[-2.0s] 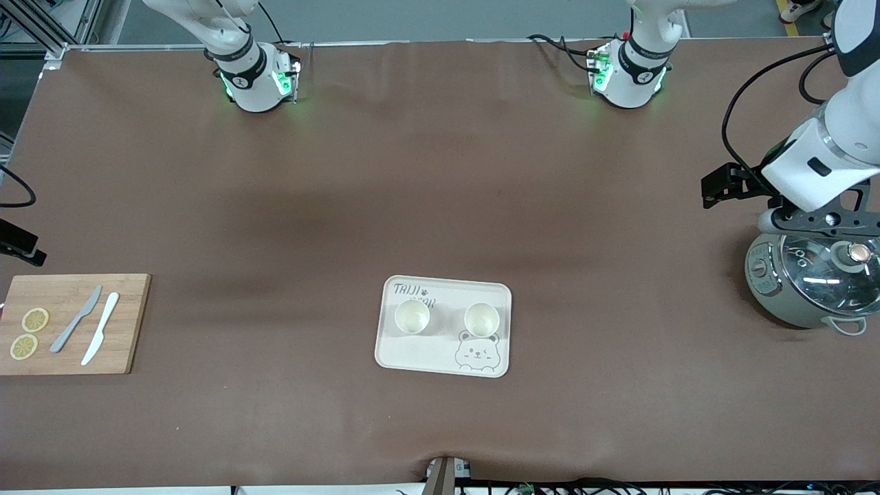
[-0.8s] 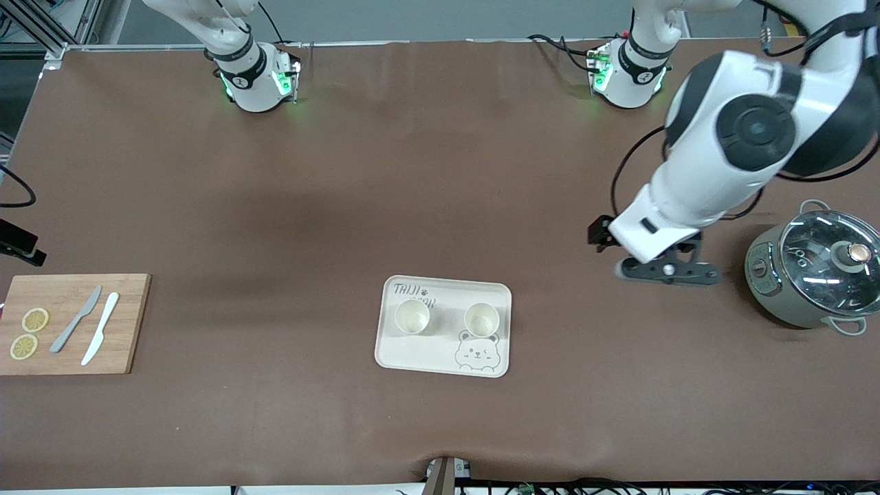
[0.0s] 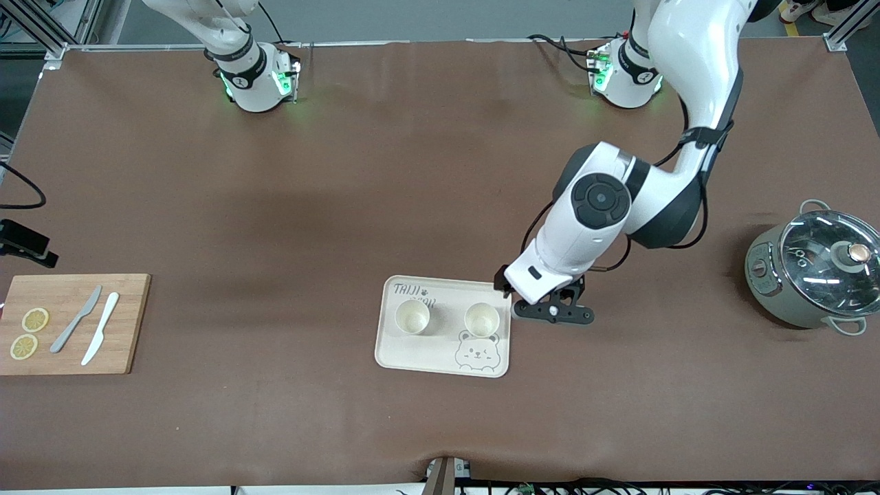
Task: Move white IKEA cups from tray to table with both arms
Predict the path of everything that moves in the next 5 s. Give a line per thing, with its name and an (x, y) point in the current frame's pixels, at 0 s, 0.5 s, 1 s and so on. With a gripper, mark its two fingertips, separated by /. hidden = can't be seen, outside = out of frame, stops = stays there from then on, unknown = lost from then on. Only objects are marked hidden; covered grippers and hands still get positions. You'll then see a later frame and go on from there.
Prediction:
white cup: (481, 320) (481, 320) (481, 320) (481, 320) (481, 320) (493, 324) (501, 330) (520, 324) (557, 297) (594, 271) (609, 261)
robot's left gripper: (505, 294)/(550, 299) (495, 308)/(537, 313) (483, 313)/(523, 319) (482, 319)/(521, 325) (491, 327)/(528, 332) (495, 331)/(519, 331) (506, 335)/(508, 335) (532, 343)/(534, 343) (572, 335)/(574, 335) (609, 276)/(611, 276) (638, 240)/(641, 241)
robot's right gripper: outside/(53, 263) (123, 289)/(170, 288) (258, 303)/(302, 307) (322, 314)/(365, 315) (352, 308)/(395, 305) (358, 320)/(398, 317) (363, 322)/(403, 318) (370, 323)/(409, 319) (378, 320)/(416, 315) (378, 320)/(416, 315) (388, 321)/(408, 319)

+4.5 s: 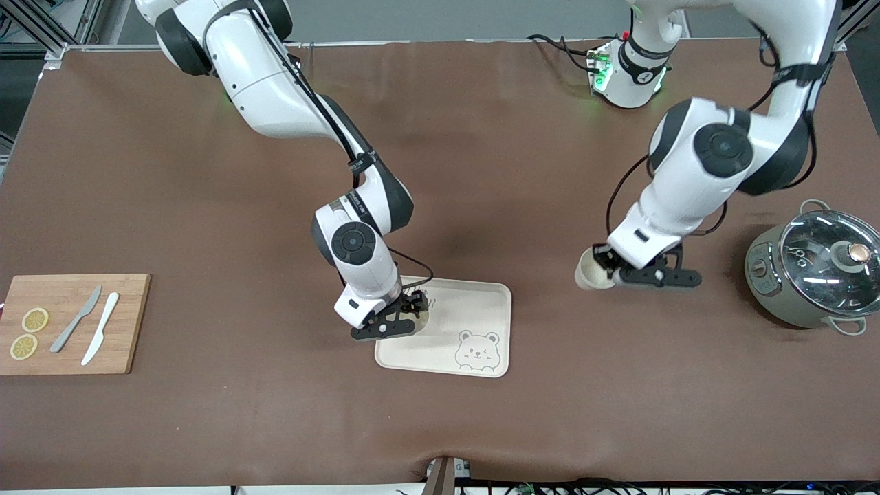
white cup: (414, 318) (413, 318) (413, 318) (360, 312) (244, 299) (188, 294) (188, 286) (197, 273) (208, 273) (222, 284) (235, 294)
white cup: (594, 271) (609, 261) (623, 252) (637, 244) (651, 239) (656, 237) stops
robot's left gripper: (609, 276)/(611, 276) (638, 240)/(641, 241) (638, 253)/(640, 254) (654, 251)/(656, 252) (670, 245)/(672, 246) (668, 245)/(669, 246) (667, 247)/(669, 247) (665, 251)/(667, 252) (661, 253)/(674, 258) (673, 247)/(710, 260) (723, 205)/(768, 215)
robot's right gripper: (378, 320)/(416, 315) (388, 321)/(408, 319) (400, 321)/(402, 321) (364, 318)/(366, 318) (193, 301)/(195, 300) (165, 303)/(167, 302) (172, 303)/(173, 303) (180, 293)/(181, 293) (203, 267)/(204, 266) (215, 293)/(217, 292) (222, 302)/(223, 301)

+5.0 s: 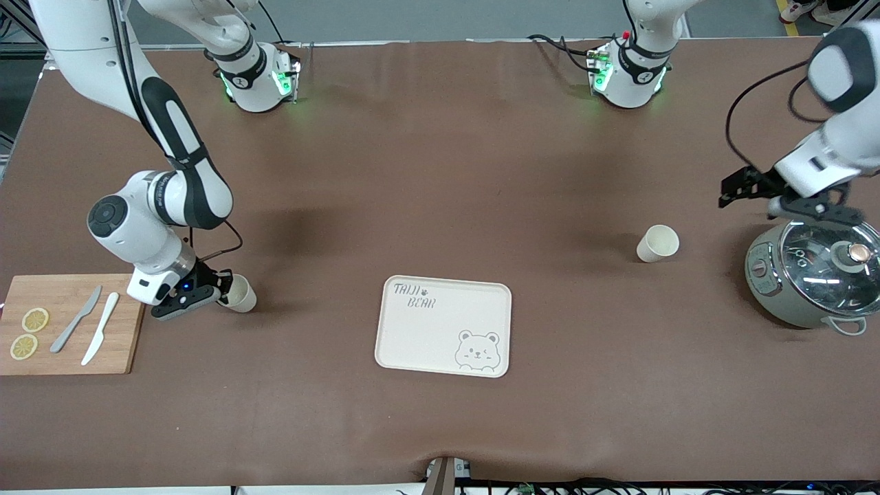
robot's left gripper: (723, 205)/(768, 215) (788, 185)/(852, 194) (815, 175)/outside (799, 154)/(865, 160) (769, 134)/(838, 144) (764, 139)/(833, 150) (757, 134)/(827, 145) (755, 113)/(827, 124) (745, 94)/(816, 106) stops
robot's right gripper: (222, 302)/(223, 301) (211, 307)/(226, 301) (141, 294)/(180, 275) (77, 255)/(124, 246) (50, 187)/(104, 181) (41, 165)/(96, 161) (49, 168)/(104, 165) (46, 172)/(101, 170) stops

